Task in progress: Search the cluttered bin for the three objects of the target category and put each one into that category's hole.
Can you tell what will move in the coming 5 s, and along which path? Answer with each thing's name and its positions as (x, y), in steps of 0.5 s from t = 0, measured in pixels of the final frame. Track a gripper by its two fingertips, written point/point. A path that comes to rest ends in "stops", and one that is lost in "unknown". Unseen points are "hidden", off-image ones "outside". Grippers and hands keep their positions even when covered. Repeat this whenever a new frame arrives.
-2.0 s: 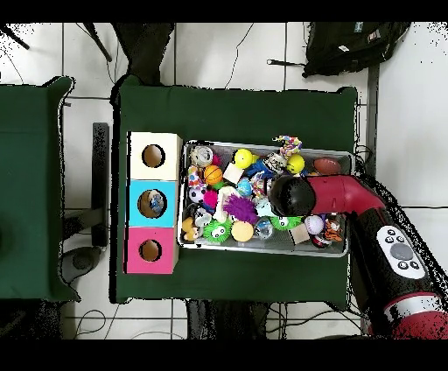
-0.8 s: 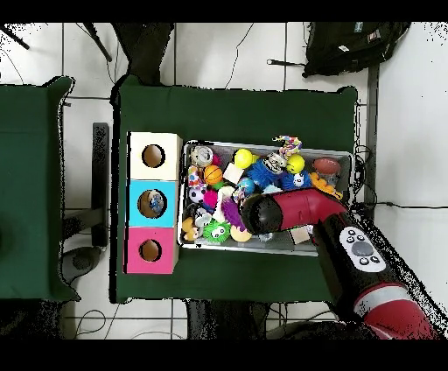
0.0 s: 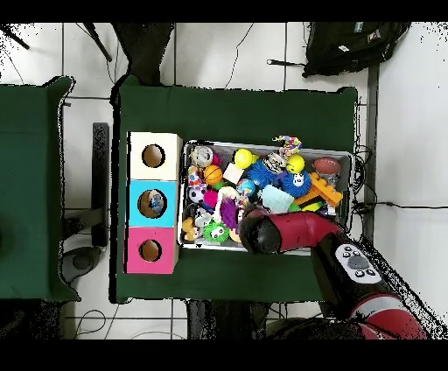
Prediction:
purple spiky toy: (232, 214) (231, 213) (229, 213) (228, 214) (231, 214) (234, 214) (236, 213) (239, 213) (245, 214) (249, 216) (248, 216)
polka-dot cloth: (246, 204) (248, 204) (247, 205) (245, 206) (249, 209) (253, 212) (255, 214) (258, 217) (261, 221) (262, 224) (261, 225)
globe ball: (246, 188) (246, 189) (246, 189) (246, 188) (246, 189) (247, 189) (248, 190) (249, 190) (253, 191) stops
gripper: (252, 209)/(252, 209) (253, 212)/(253, 212) (250, 212)/(250, 212) (249, 212)/(249, 212) (255, 214)/(255, 214) (259, 219)/(259, 219) (261, 221)/(261, 221) (264, 223)/(264, 223) (276, 228)/(276, 229) stops

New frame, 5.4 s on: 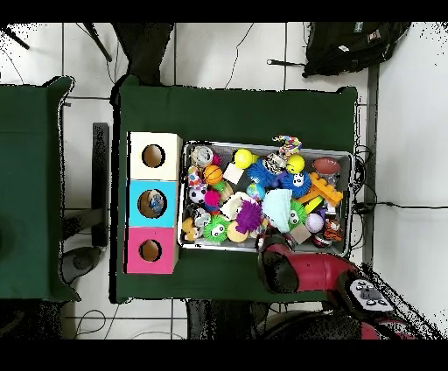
gripper: (272, 232)/(274, 233) (273, 236)/(273, 236) (273, 239)/(273, 239) (271, 239)/(272, 239) (262, 231)/(276, 232) (264, 224)/(277, 225) (271, 225)/(285, 226) (275, 215)/(289, 216) (274, 199)/(287, 200) (275, 187)/(289, 188) (278, 184)/(291, 186)

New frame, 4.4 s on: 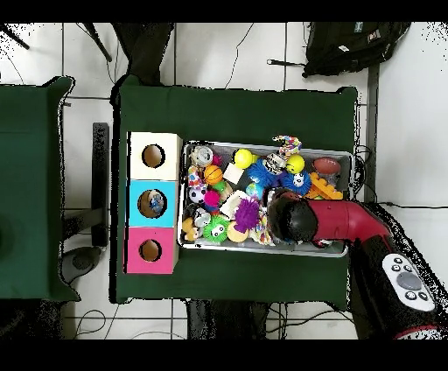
light blue cloth: (277, 209) (277, 209) (277, 209) (277, 209) (276, 210) (273, 214) (271, 216) (270, 217) (269, 217) (273, 219) (281, 221)
gripper: (275, 189)/(288, 191) (277, 184)/(290, 186) (284, 187)/(297, 189) (292, 191)/(306, 193) (290, 203)/(303, 206) (282, 215)/(295, 218) (277, 221)/(290, 223) (279, 224)/(279, 224) (275, 225)/(275, 225) (282, 229)/(282, 229) (298, 235)/(298, 235)

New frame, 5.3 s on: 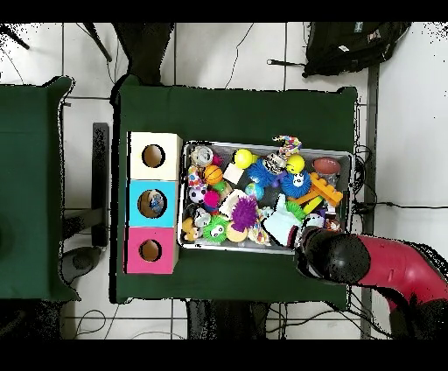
light blue cloth: (286, 223) (288, 224) (295, 231) (302, 235) (304, 233) (301, 232) (307, 231) (317, 219) (328, 203) (317, 197) (314, 197)
gripper: (305, 235)/(305, 235) (307, 232)/(307, 232) (316, 240)/(316, 240) (325, 246)/(325, 246) (325, 236)/(325, 236) (320, 233)/(320, 233) (320, 230)/(320, 230) (335, 215)/(335, 215) (350, 195)/(350, 195) (342, 189)/(358, 192) (343, 189)/(359, 192)

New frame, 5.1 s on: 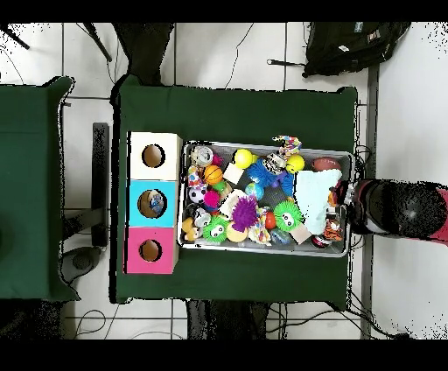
gripper: (343, 189)/(359, 192) (335, 198)/(351, 200) (314, 210)/(330, 212) (297, 211)/(312, 211) (291, 214)/(306, 214) (282, 215)/(297, 215) (271, 221)/(284, 221) (267, 227)/(280, 226) (277, 229)/(290, 230) (289, 230)/(302, 231) (290, 235)/(304, 235)

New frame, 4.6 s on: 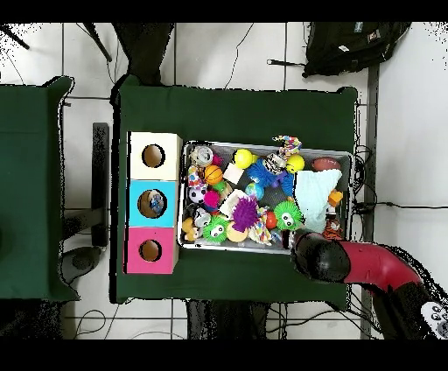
clear blue glitter ball: (279, 237) (279, 236) (274, 233) (271, 231) (275, 232) stops
gripper: (290, 232)/(303, 233) (288, 237)/(302, 238) (282, 238)/(295, 238) (276, 242)/(289, 242) (275, 243)/(288, 243) (276, 242)/(289, 242) (275, 239)/(288, 240) (281, 236)/(294, 236) (285, 237)/(299, 238) stops

